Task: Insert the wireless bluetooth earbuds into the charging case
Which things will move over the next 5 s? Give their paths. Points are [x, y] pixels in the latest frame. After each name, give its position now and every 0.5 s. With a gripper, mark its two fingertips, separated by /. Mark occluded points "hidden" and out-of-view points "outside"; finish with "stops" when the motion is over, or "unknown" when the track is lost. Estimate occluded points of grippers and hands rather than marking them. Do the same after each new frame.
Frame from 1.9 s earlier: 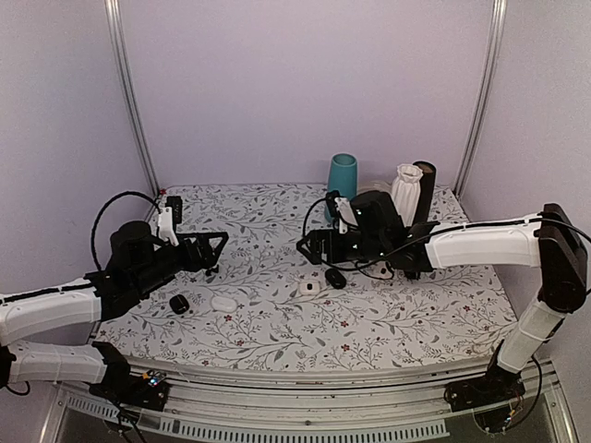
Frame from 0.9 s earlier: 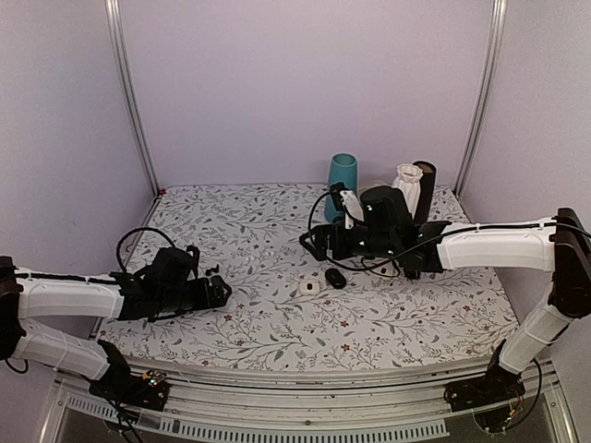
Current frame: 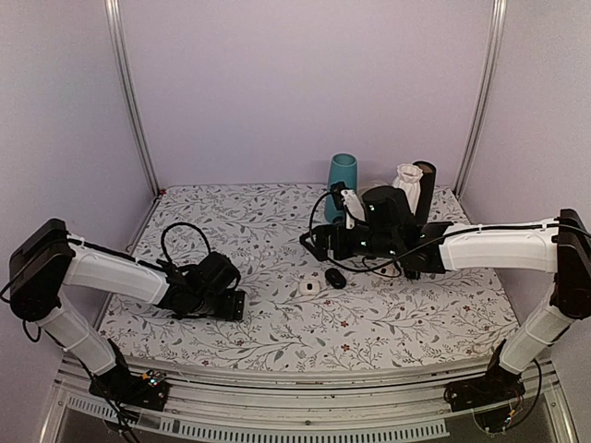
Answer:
white charging case: hidden hidden [256, 273] [270, 265] [280, 268] [281, 267] [281, 263] [280, 252] [278, 250] [277, 253] [276, 255]
robot's left gripper: [212, 302]/[243, 306] [224, 297]/[248, 302] [246, 270]/[267, 279] [264, 257]/[283, 277] [275, 255]/[294, 279] [272, 253]/[296, 281] [265, 253]/[288, 283] [256, 251]/[267, 270] [263, 249]/[264, 260] [266, 245]/[265, 252] [267, 249]/[267, 251]
robot's right gripper: [300, 241]/[330, 234] [302, 240]/[331, 234] [289, 249]/[313, 246] [282, 253]/[298, 253] [272, 267]/[282, 265] [276, 268]/[280, 268] [277, 262]/[281, 260] [276, 254]/[280, 251] [275, 252]/[277, 248] [273, 258]/[274, 254] [272, 260]/[274, 256]

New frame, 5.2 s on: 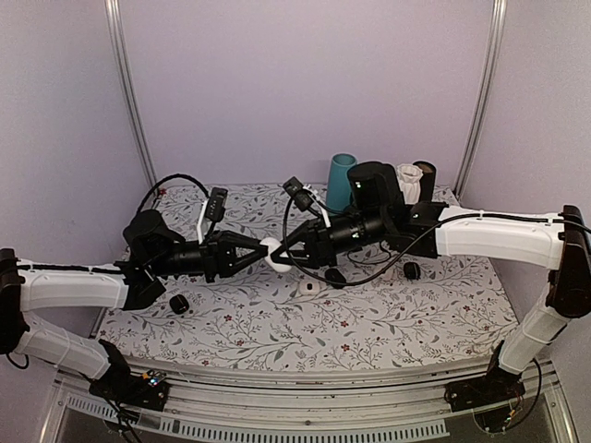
white charging case: [276, 255] [272, 250] [271, 243] [257, 228] [244, 215] [233, 218] [211, 215] [201, 218] stops
robot's left gripper: [267, 248]/[266, 250] [262, 246]/[261, 249] [259, 239]/[258, 242] [239, 224]/[240, 226] [230, 215]/[231, 216] [224, 220]/[227, 221] [198, 216]/[201, 215] [191, 220]/[194, 219] [191, 220]/[194, 220] [192, 221]/[196, 221] [195, 222]/[199, 222]
robot's right gripper: [271, 259]/[274, 253] [282, 246]/[286, 241] [284, 240]/[289, 235] [290, 238]/[298, 234] [284, 228]/[292, 225] [281, 229]/[292, 228] [265, 235]/[281, 234] [263, 247]/[276, 244] [266, 246]/[277, 244] [266, 254]/[273, 252] [281, 276]/[284, 275]

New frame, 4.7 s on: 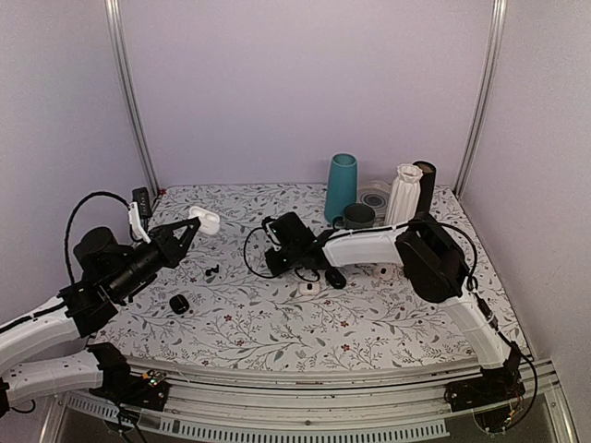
white charging case: [204, 221] [206, 220] [209, 223] [210, 223] [214, 224] [218, 226] [232, 234] [246, 243] stops
first white earbud: [289, 303] [289, 303] [289, 311] [287, 313] hidden hidden [293, 255] [287, 243] [268, 231] [245, 235] [242, 238]
robot's left gripper: [193, 222]/[197, 221] [195, 221]/[198, 221] [198, 224]/[202, 224] [198, 224]/[202, 224] [198, 224]/[202, 224] [201, 224]/[204, 224] [220, 232]/[223, 234] [236, 241]/[236, 245] [236, 244]/[234, 249] [236, 240]/[233, 245] [237, 239]/[234, 244]
robot's right gripper: [271, 260]/[275, 258] [284, 293]/[287, 291] [283, 312]/[290, 310] [281, 315]/[289, 312] [287, 310]/[290, 309] [289, 309]/[290, 309] [290, 264]/[291, 264] [288, 237]/[289, 236] [268, 223]/[269, 222] [243, 229]/[244, 227] [240, 231]/[241, 230]

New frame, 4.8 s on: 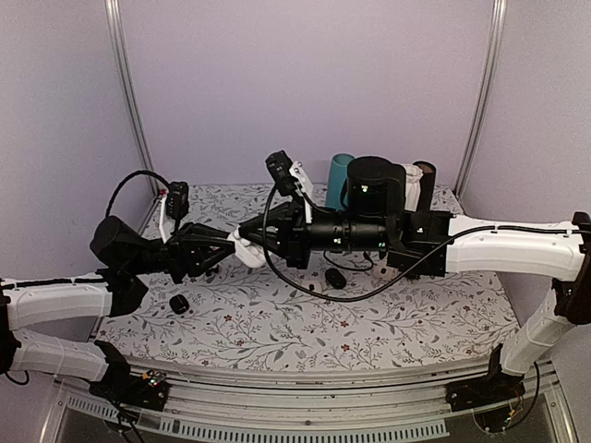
white charging case: [248, 249] [245, 243] [242, 237] [241, 232] [239, 226] [222, 215] [206, 210] [203, 213] stops
robot's left gripper: [237, 240]/[234, 245] [237, 236]/[234, 241] [233, 230]/[230, 235] [233, 228]/[232, 233] [230, 224]/[229, 228] [210, 214]/[211, 216] [191, 213]/[194, 215] stops
robot's right gripper: [240, 232]/[241, 231] [237, 230]/[238, 229] [232, 226]/[234, 224] [230, 230]/[237, 222] [235, 221]/[243, 211] [256, 193]/[266, 186] [258, 227]/[267, 223] [245, 244]/[254, 240] [245, 254]/[254, 250] [246, 257]/[254, 254] [246, 260]/[251, 257]

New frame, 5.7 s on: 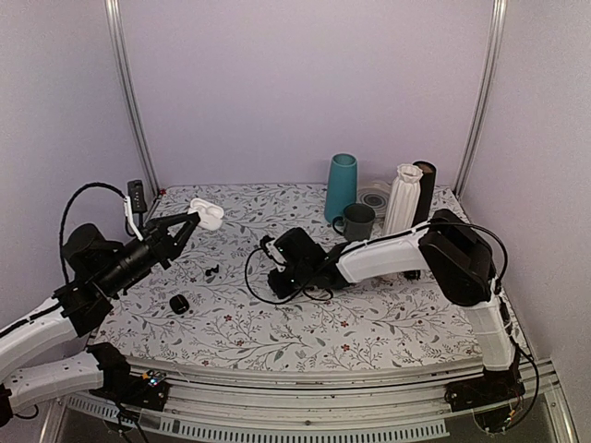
robot's right gripper: [270, 284]/[273, 282] [282, 309]/[287, 307] [291, 299]/[296, 297] [294, 304]/[298, 301] [292, 304]/[296, 301] [288, 310]/[293, 306] [281, 309]/[287, 305] [276, 315]/[283, 310] [274, 310]/[283, 305] [281, 304]/[289, 298] [278, 290]/[284, 287]

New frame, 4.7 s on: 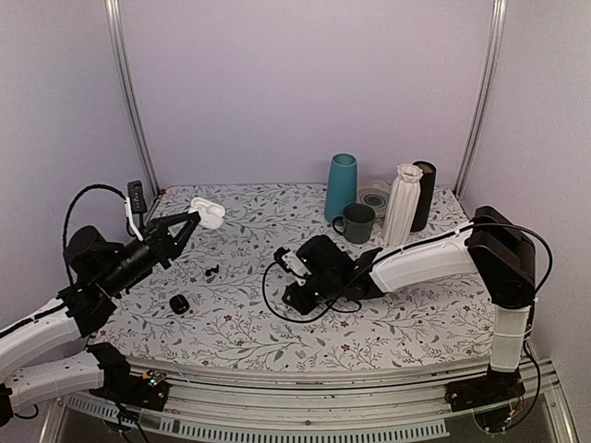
robot's right gripper: [285, 299]/[292, 294] [277, 292]/[283, 288] [281, 298]/[286, 294] [286, 299]/[289, 297] [296, 308]/[301, 306] [297, 307]/[303, 305] [301, 310]/[307, 309] [304, 315]/[308, 313] [300, 326]/[304, 325] [289, 326]/[293, 324] [282, 296]/[288, 294]

